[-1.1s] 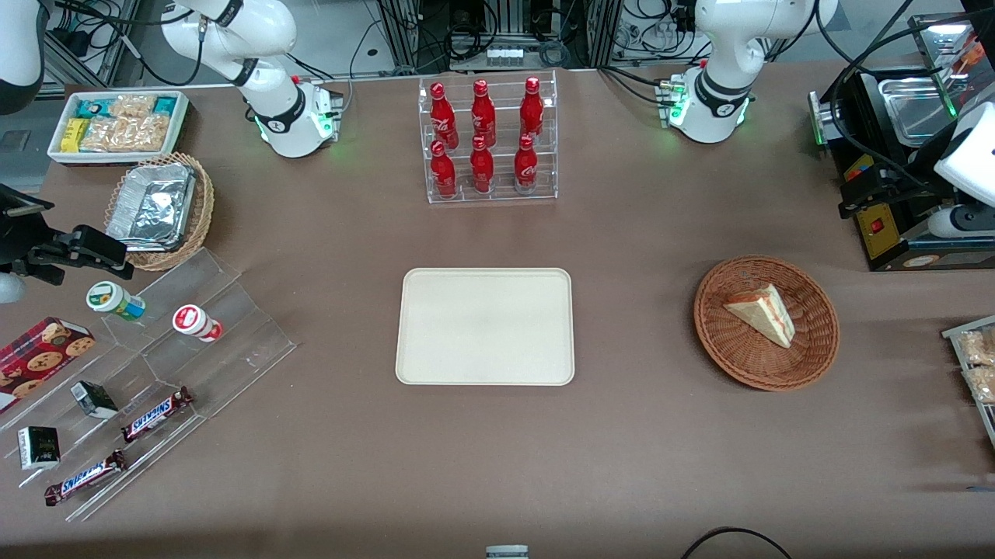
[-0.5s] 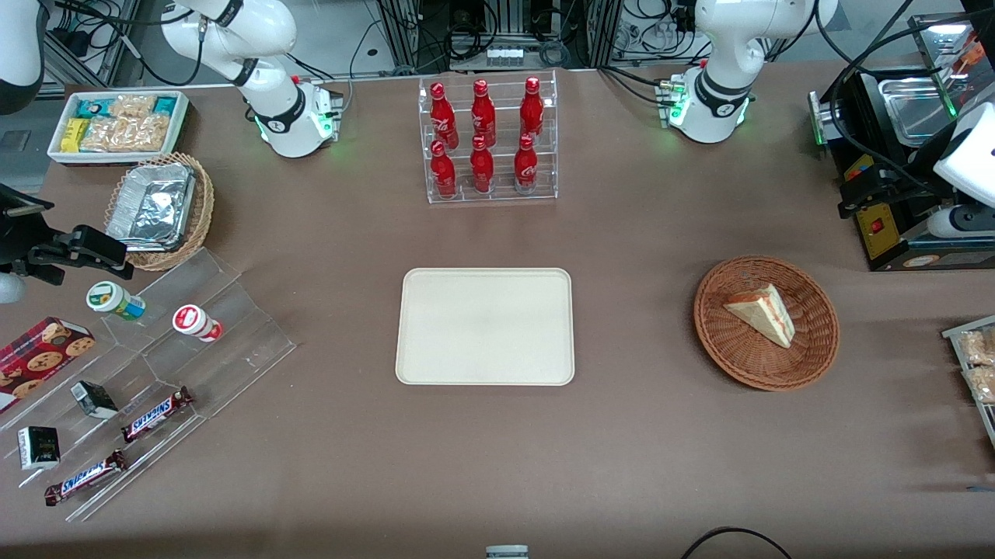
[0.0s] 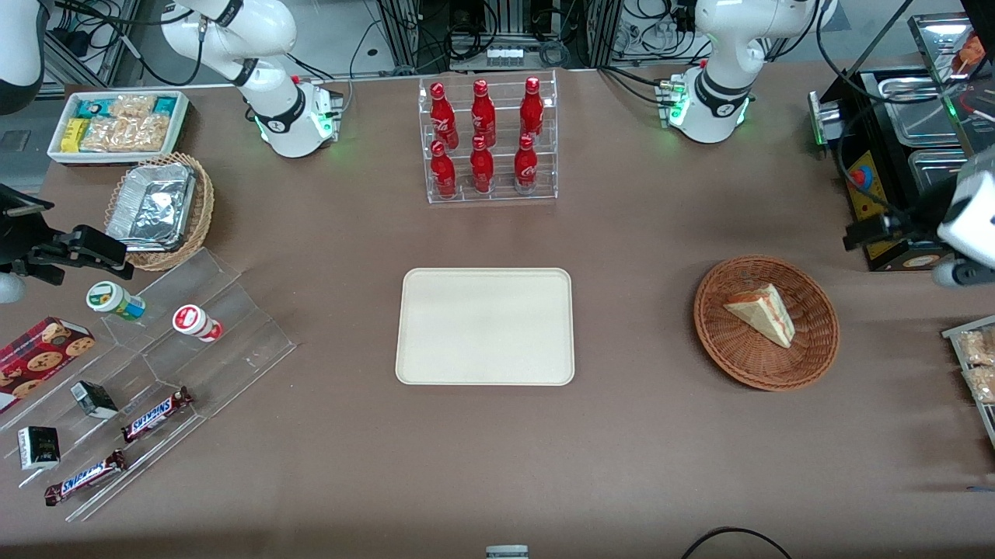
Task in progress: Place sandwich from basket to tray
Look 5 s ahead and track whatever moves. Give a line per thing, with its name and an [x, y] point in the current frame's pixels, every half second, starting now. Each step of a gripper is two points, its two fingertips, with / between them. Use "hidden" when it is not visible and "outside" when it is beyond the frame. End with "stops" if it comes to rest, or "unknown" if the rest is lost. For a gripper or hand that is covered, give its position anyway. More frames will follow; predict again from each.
triangular sandwich: [763, 314] [763, 314] [763, 314] [763, 314] [763, 314] [763, 314] [759, 315] [732, 320] [663, 330] [587, 342] [558, 341]
gripper: [848, 244]/[909, 235] [820, 290]/[867, 269] [792, 308]/[826, 280] [772, 313]/[796, 281] [767, 322]/[789, 290] [755, 323]/[775, 292] [756, 314]/[766, 299] [737, 313]/[749, 301] [648, 315]/[662, 308] [568, 325]/[583, 321] [537, 321]/[552, 319]

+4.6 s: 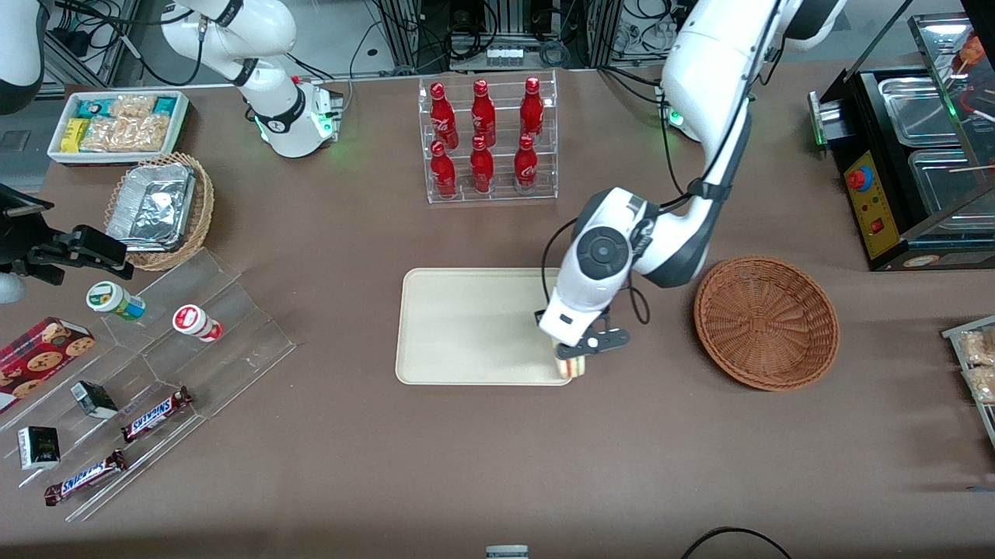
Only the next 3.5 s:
triangular sandwich: [569, 345] [554, 340] [539, 335] stops
gripper: [559, 327]/[574, 324] [535, 319]/[550, 317] [533, 319]/[548, 317] [529, 318]/[547, 316] [517, 323]/[555, 319] [585, 323]/[633, 310] [679, 302]/[732, 289] [776, 262]/[835, 254]

